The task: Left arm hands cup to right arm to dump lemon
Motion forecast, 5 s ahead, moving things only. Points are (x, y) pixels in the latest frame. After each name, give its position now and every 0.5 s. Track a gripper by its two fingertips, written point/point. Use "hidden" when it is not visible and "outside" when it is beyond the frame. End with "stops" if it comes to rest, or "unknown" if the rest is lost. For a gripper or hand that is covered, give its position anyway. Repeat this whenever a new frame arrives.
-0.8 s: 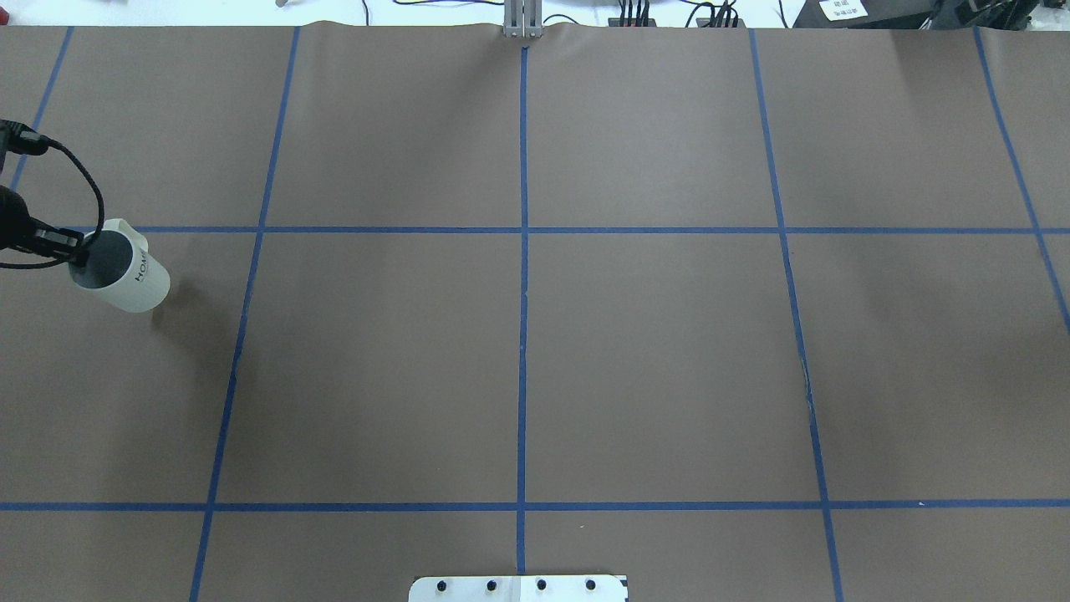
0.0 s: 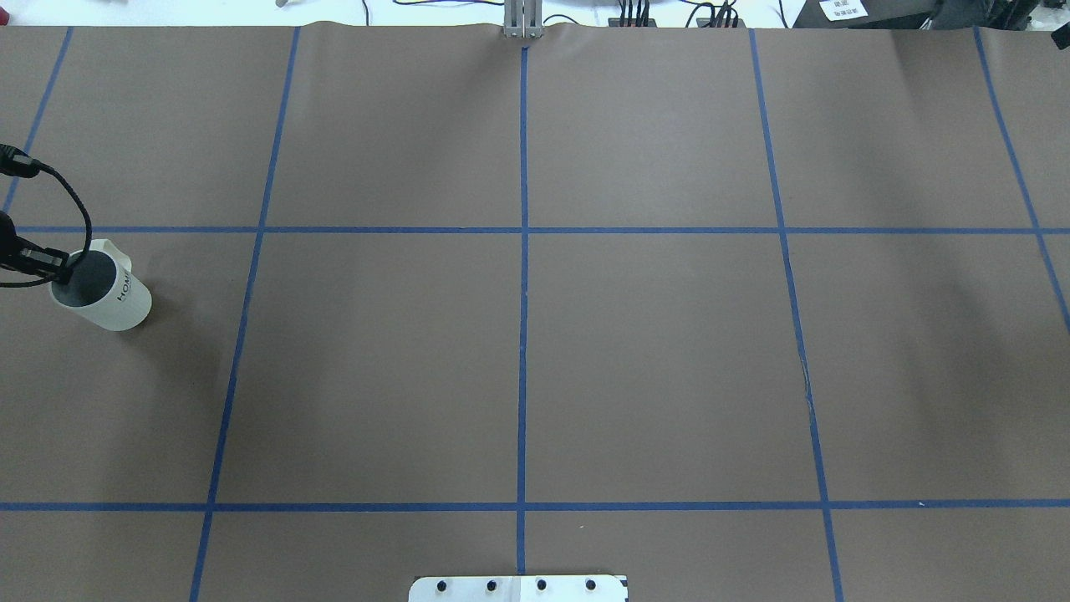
robot's left gripper: (64, 275)/(67, 276) (63, 276)/(69, 277) (6, 245)/(67, 259) outside outside outside outside stops
robot's right gripper: (1054, 42)/outside (1056, 47)/outside (1062, 61)/outside outside outside outside outside outside outside outside outside

